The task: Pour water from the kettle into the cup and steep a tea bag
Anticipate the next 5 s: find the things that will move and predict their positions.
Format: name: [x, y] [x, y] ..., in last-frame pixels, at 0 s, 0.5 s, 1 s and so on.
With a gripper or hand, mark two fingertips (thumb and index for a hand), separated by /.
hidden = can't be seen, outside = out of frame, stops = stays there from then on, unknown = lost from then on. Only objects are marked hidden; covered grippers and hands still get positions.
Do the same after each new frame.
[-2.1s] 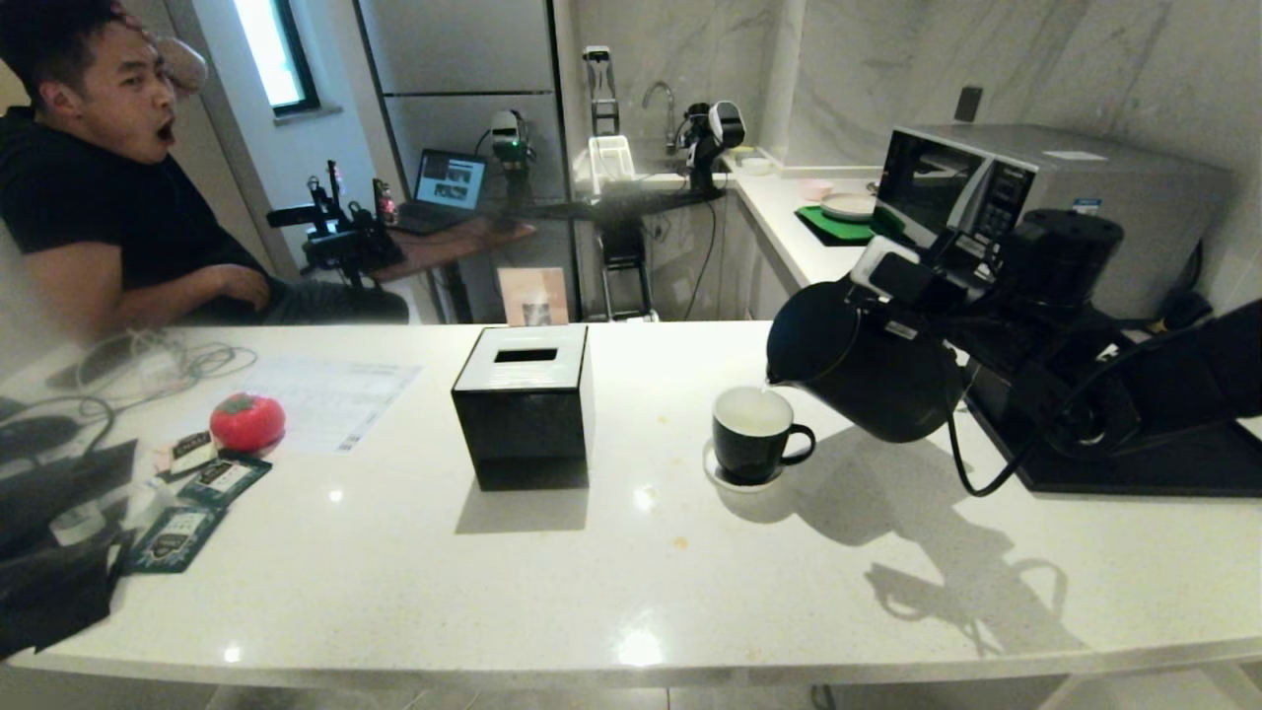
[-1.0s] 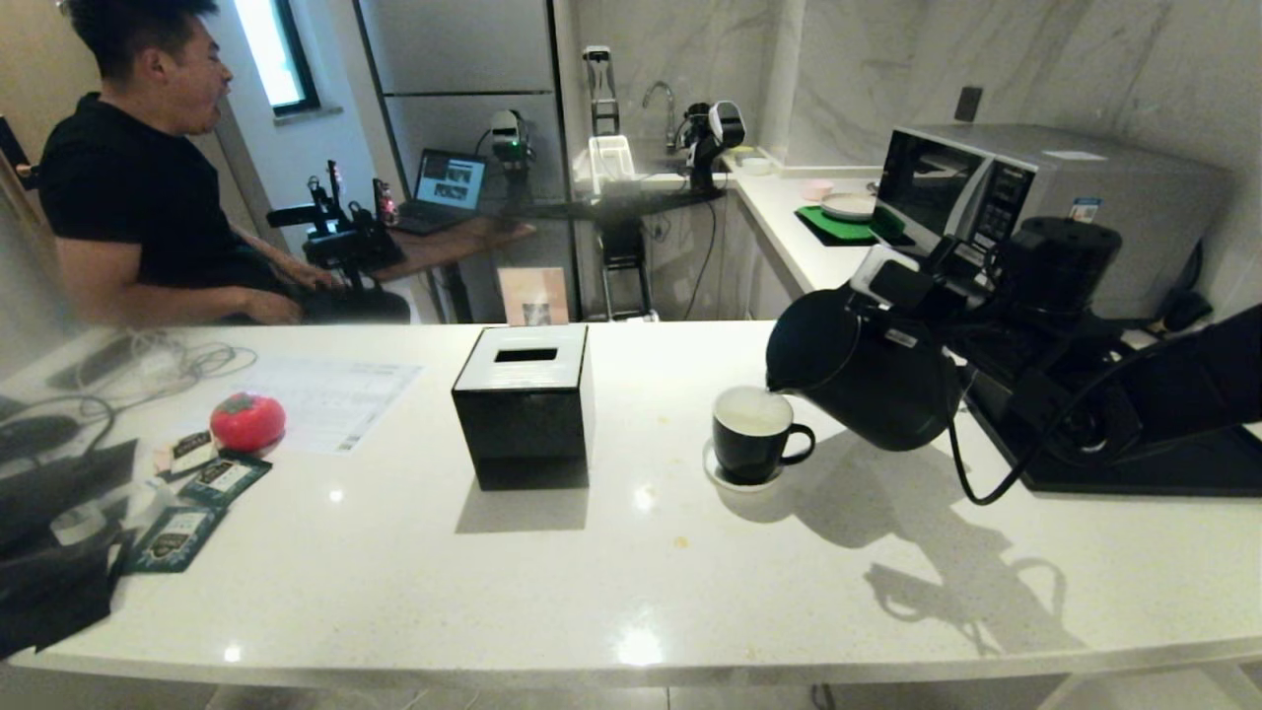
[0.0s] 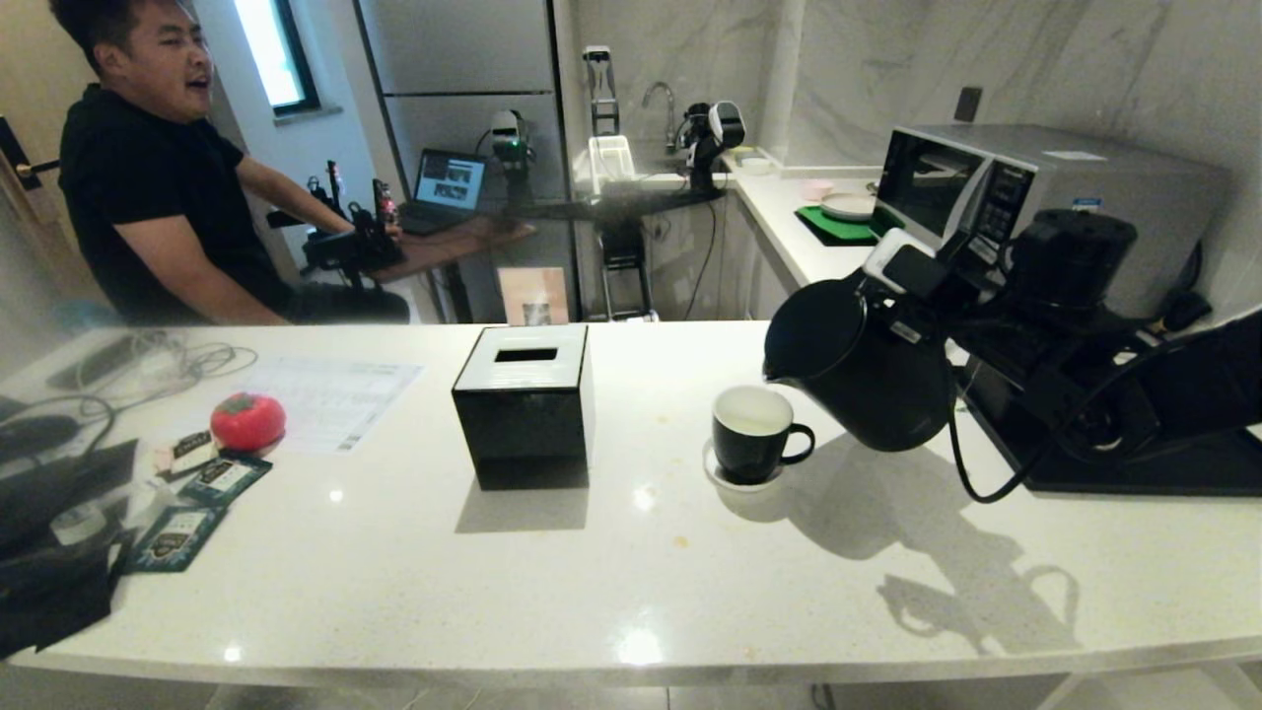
black electric kettle: [870, 363] [874, 362] [885, 353] [939, 339] [1035, 337] [1146, 344] [1219, 350] [1250, 359] [1260, 363] [1254, 358] [1245, 355]
human hand on the right: outside outside outside [366, 292]/[376, 303] [394, 220]/[405, 230] [388, 183]/[399, 189] [383, 187]/[398, 193] [384, 190]/[398, 194] [386, 188]/[398, 190] [388, 181]/[397, 177] [397, 166]/[403, 158]
robot's right gripper: [883, 257]/[899, 239] [894, 262]/[912, 246] [933, 253]/[954, 239] [996, 244]/[1022, 233] [1115, 260]/[1146, 254] outside outside outside outside outside outside

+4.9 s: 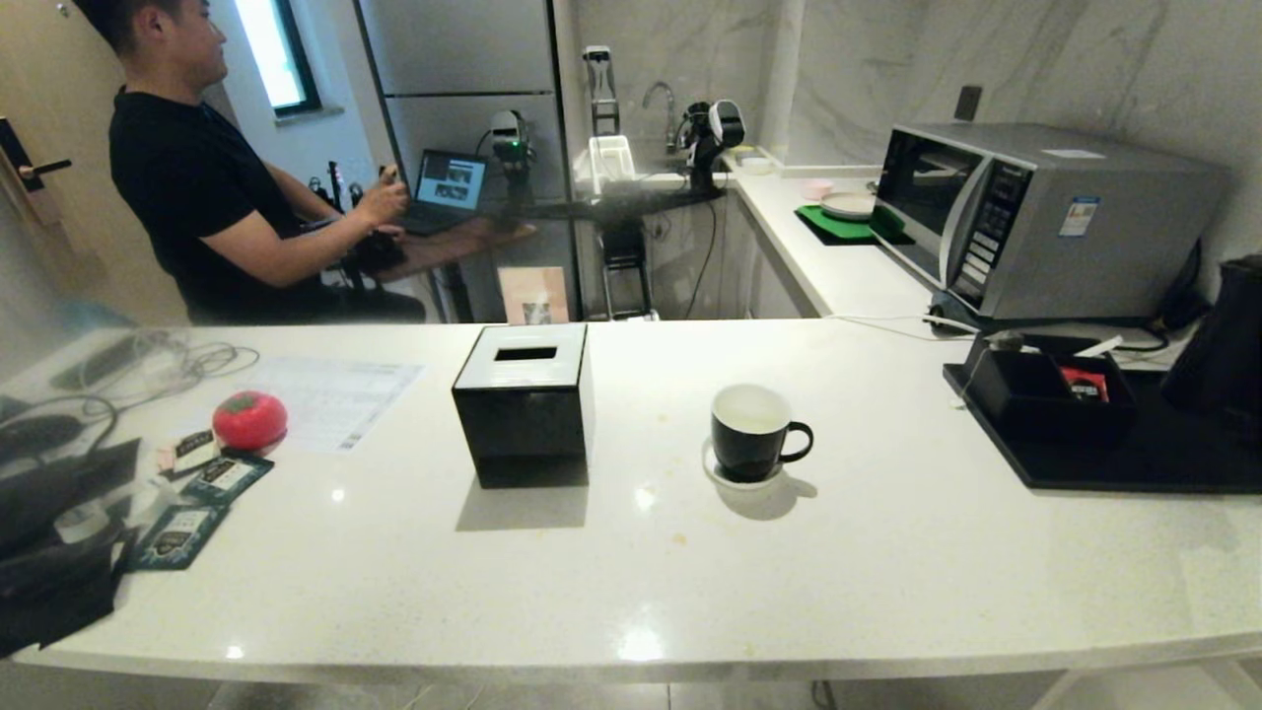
black electric kettle: [1250, 355] [1231, 356] [1220, 361] [1215, 368] stops
human hand on the right: [390, 176]/[396, 168] [415, 141]/[421, 133] [440, 130]/[446, 122] [466, 141]/[473, 133] [480, 155]/[493, 150] [489, 153]/[500, 147] [496, 158]/[508, 152] stops

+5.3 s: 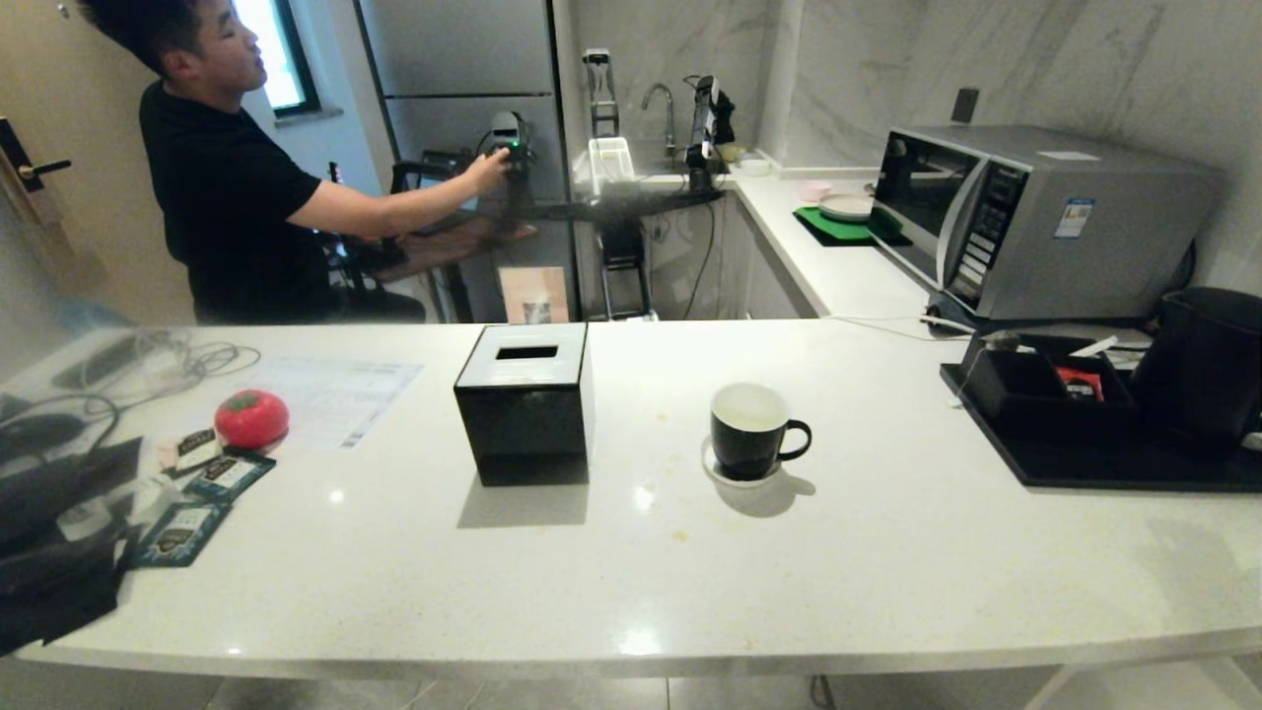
human hand on the right: [495, 156]/[509, 150] [485, 162]/[498, 155] [475, 169]/[487, 161] [478, 175]/[490, 168] [483, 182]/[495, 176] [488, 188]/[500, 183] [492, 189]/[504, 185] [487, 183]/[499, 178] [467, 165]/[479, 157] [453, 150]/[467, 142] [461, 161]/[477, 153]
robot's right gripper: outside outside outside outside outside outside outside outside outside outside [1184, 350]/[1187, 350]

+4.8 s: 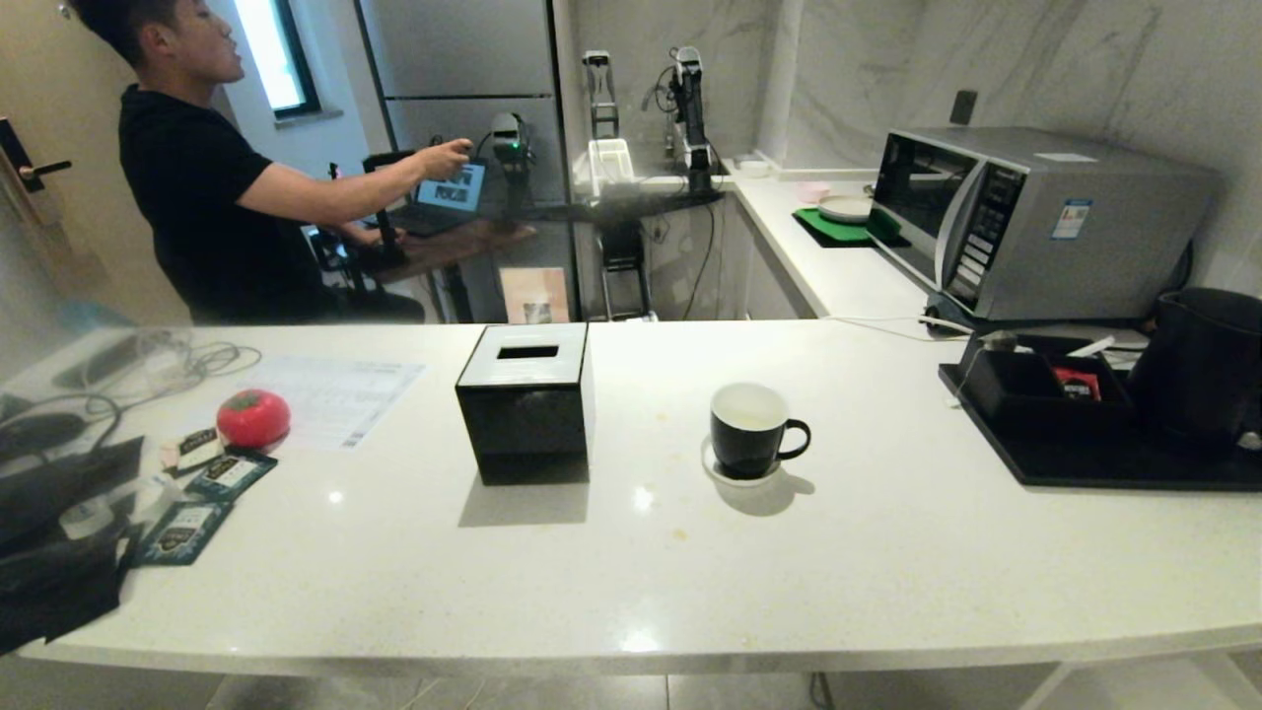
human hand on the right: [455, 148]/[471, 142] [470, 181]/[486, 170] [482, 186]/[498, 178] [488, 189]/[505, 184] [485, 186]/[500, 181] [478, 180]/[492, 174] [470, 174]/[484, 167] [471, 183]/[483, 175] [481, 197]/[495, 193] [487, 203]/[501, 199] [491, 203]/[505, 201]
robot's right gripper: [1235, 407]/[1239, 407] [1141, 319]/[1145, 319] [1101, 304]/[1103, 304] [1083, 274]/[1086, 274] [1064, 296]/[1067, 296] [1037, 331]/[1079, 333] [1005, 327]/[1077, 332] [989, 327]/[1070, 334] [982, 325]/[1065, 333] [977, 329]/[1061, 338] [975, 331]/[1057, 340]

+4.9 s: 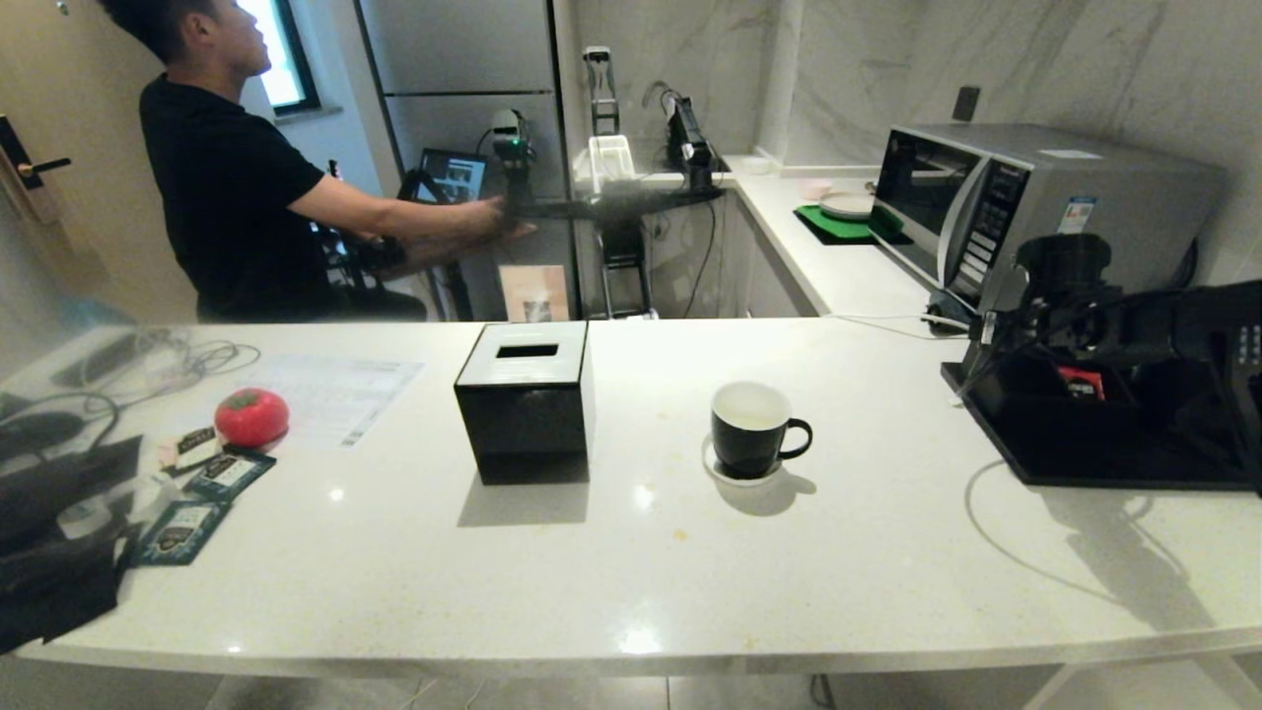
tea bag with string: hidden hidden hidden hidden [996, 345] [991, 348] [982, 354] [980, 343] [970, 325] [960, 313] [943, 307]
human hand on the right: [491, 203]/[505, 201] [491, 203]/[505, 199] [485, 191]/[499, 185] [467, 170]/[481, 162] [456, 165]/[470, 158] [454, 178]/[469, 176] [455, 196]/[471, 204] [457, 207]/[473, 219] [459, 211]/[475, 227] [459, 211]/[475, 227] [459, 203]/[474, 216]
robot's right gripper: [975, 330]/[1058, 339] [995, 334]/[1034, 339] [1012, 333]/[1015, 333] [1017, 320]/[1019, 320] [1024, 306]/[1026, 306] [1029, 297]/[1032, 297] [1028, 283]/[1031, 284] [1034, 252]/[1036, 252] [1028, 228]/[1030, 228] [1008, 200]/[1011, 200] [1000, 197]/[1002, 197]

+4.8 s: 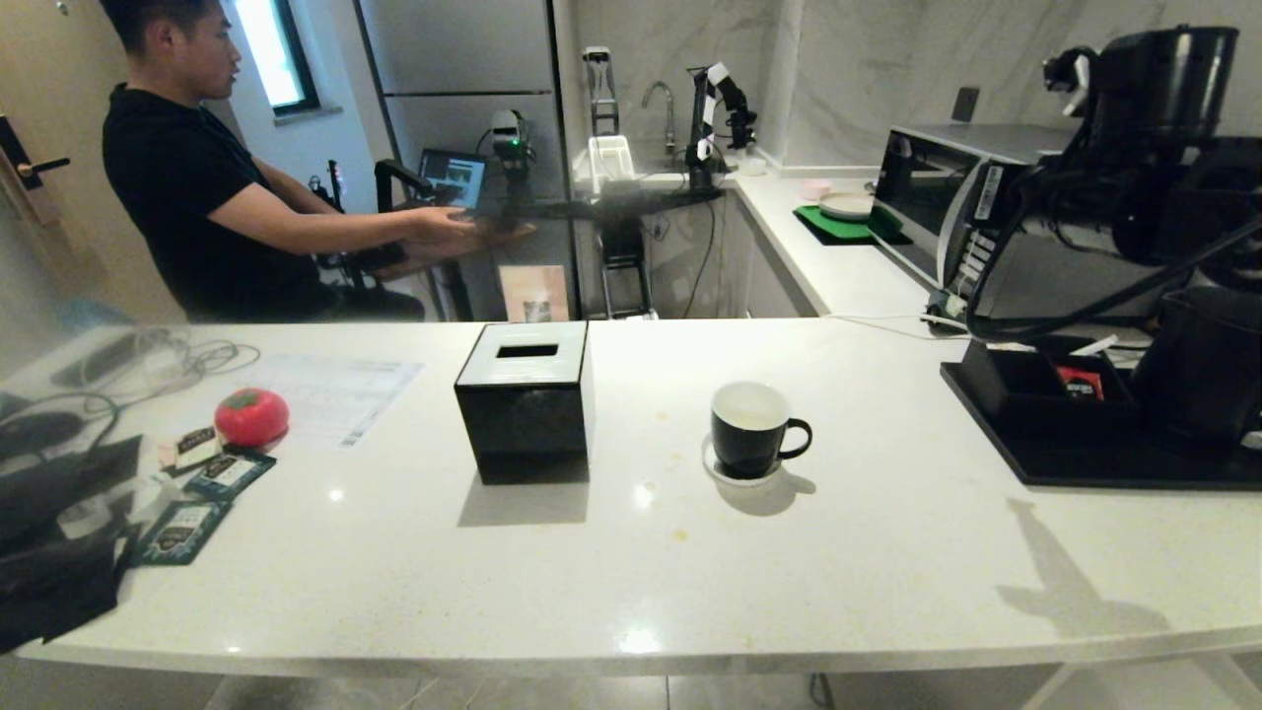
tea bag with string: [954, 306] [926, 309] [897, 311] [868, 308] [862, 310] [835, 319] [833, 321] [825, 326] [818, 329] [815, 331] [824, 323]
human hand on the right: [459, 211]/[475, 227] [457, 192]/[473, 200] [455, 175]/[470, 176] [448, 168]/[460, 161] [448, 166]/[457, 156] [453, 173]/[465, 165] [460, 180]/[470, 172] [463, 184]/[473, 176] stops
robot's left gripper: outside outside outside outside outside outside outside outside [65, 678]/[69, 679] [120, 536]/[124, 536] [240, 406]/[243, 407]
robot's right gripper: [1000, 194]/[1003, 194] [991, 198]/[994, 198] [963, 181]/[966, 181] [932, 176]/[935, 176] [899, 179]/[902, 178] [869, 185]/[872, 185] [861, 191]/[864, 191] stops

